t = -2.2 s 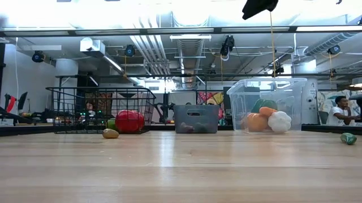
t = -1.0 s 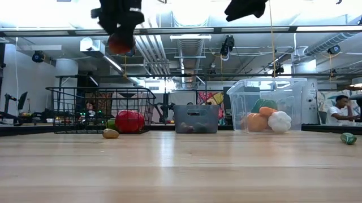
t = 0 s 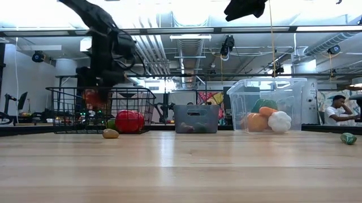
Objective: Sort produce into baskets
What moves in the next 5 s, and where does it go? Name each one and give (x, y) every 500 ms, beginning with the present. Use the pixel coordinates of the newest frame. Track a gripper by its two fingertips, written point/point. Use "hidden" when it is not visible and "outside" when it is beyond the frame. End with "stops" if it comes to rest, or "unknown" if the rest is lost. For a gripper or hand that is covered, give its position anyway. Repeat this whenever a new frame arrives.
dark red apple: (95, 96) (97, 104) (97, 113) (90, 121) stops
robot's left gripper: (93, 99)/(102, 102) (94, 109)/(103, 113) (93, 109)/(104, 114) (93, 106)/(104, 111) (110, 70)/(122, 72) (111, 36)/(122, 29) (108, 28)/(115, 19) (119, 13)/(127, 2) (121, 10)/outside (117, 2)/outside (117, 1)/outside
robot's right gripper: (225, 15)/(226, 20) (225, 16)/(226, 21) (225, 16)/(226, 21) (225, 16)/(226, 21) (225, 15)/(226, 21) (224, 9)/(227, 19) (296, 43)/(298, 53) outside outside outside outside

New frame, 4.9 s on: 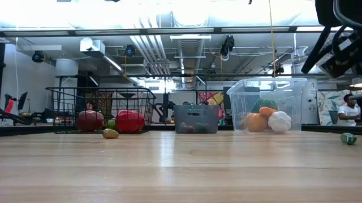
yellow lemon: hidden hidden (337, 67) (241, 36) (163, 36) (137, 62) (134, 79) (134, 102) (134, 122) stops
bright red pomegranate: (130, 121) (130, 121) (130, 121) (130, 121) (130, 121) (130, 121) (130, 121) (124, 121) (116, 120) (113, 121) (112, 121)
robot's left gripper: (117, 1)/outside (118, 0)/outside (116, 3)/outside (92, 17)/(97, 14) (57, 19)/(59, 11) (34, 13)/(27, 1) (43, 14)/(40, 3) (46, 14)/(44, 4) (78, 12)/(84, 4) (122, 35)/(126, 30) (136, 42)/(139, 41)
robot's right gripper: outside outside outside (232, 32)/(236, 39) (154, 23)/(160, 31) (133, 60)/(142, 65) (130, 71)/(139, 75) (129, 72)/(141, 77) (144, 36)/(153, 45) (192, 17)/(196, 30) outside/(206, 17)

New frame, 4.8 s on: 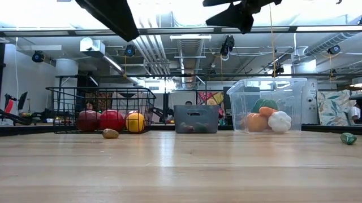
small tan stone: (111, 134) (111, 134) (111, 134) (111, 134) (111, 134) (111, 134) (131, 99) (159, 43) (161, 8) hidden hidden
robot's left gripper: (130, 41)/(134, 38) (137, 62)/(138, 66) (122, 93)/(119, 98) (106, 106)/(106, 109) (109, 126)/(109, 131) (112, 135)/(113, 139) (127, 124)/(127, 125) (164, 34)/(164, 30) (164, 5)/outside outside outside
robot's right gripper: (202, 8)/(205, 23) outside/(207, 8) outside/(211, 10) outside/(211, 11) outside/(211, 12) outside/(211, 13) outside/(213, 16) (207, 1)/(203, 15) outside/(177, 1) outside outside

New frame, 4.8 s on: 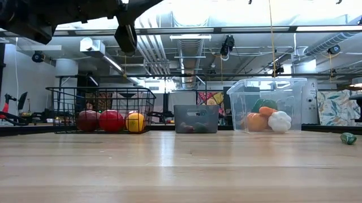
small tan stone: hidden hidden hidden hidden hidden hidden (179, 11) (187, 58) (193, 86) (196, 101) hidden
robot's left gripper: outside outside outside outside outside (168, 8)/outside (159, 61)/(158, 41) (126, 102)/(128, 90) (129, 97)/(133, 87) stops
robot's right gripper: outside outside outside outside outside outside (173, 11)/(177, 10) (179, 57)/(182, 57) (194, 89)/(197, 90) (194, 102)/(197, 102) (193, 102)/(200, 101)

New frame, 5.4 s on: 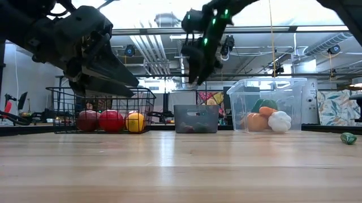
small green stone: (348, 139) (348, 139) (348, 139) (349, 139) (349, 139) (349, 139) (302, 111) (223, 65) (201, 65) (196, 72) hidden
robot's left gripper: (131, 94)/(136, 85) (142, 75)/(145, 66) (163, 34)/(166, 23) (163, 21)/(162, 17) (162, 25)/(162, 19) (161, 27)/(162, 20) (160, 31)/(163, 22) (119, 43)/(113, 23) (61, 96)/(65, 91) (61, 100)/(63, 99) (63, 99)/(65, 97)
robot's right gripper: (191, 84)/(198, 85) (235, 28)/(237, 41) (318, 23)/(319, 37) outside/(346, 103) outside/(341, 131) outside/(346, 142) (338, 131)/(336, 131) (217, 65)/(217, 65) (195, 62)/(195, 63) (190, 74)/(193, 75) (201, 69)/(205, 71)

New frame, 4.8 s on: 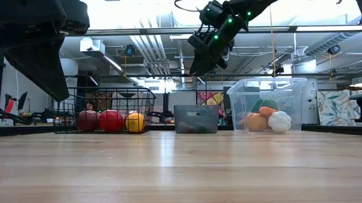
robot's left gripper: (61, 100)/(63, 99) (91, 85)/(92, 79) (129, 64)/(126, 55) (133, 63)/(129, 57) (141, 49)/(138, 41) stops
robot's right gripper: (190, 73)/(195, 75) (237, 47)/(239, 52) outside/(341, 12) outside outside outside outside outside outside outside outside

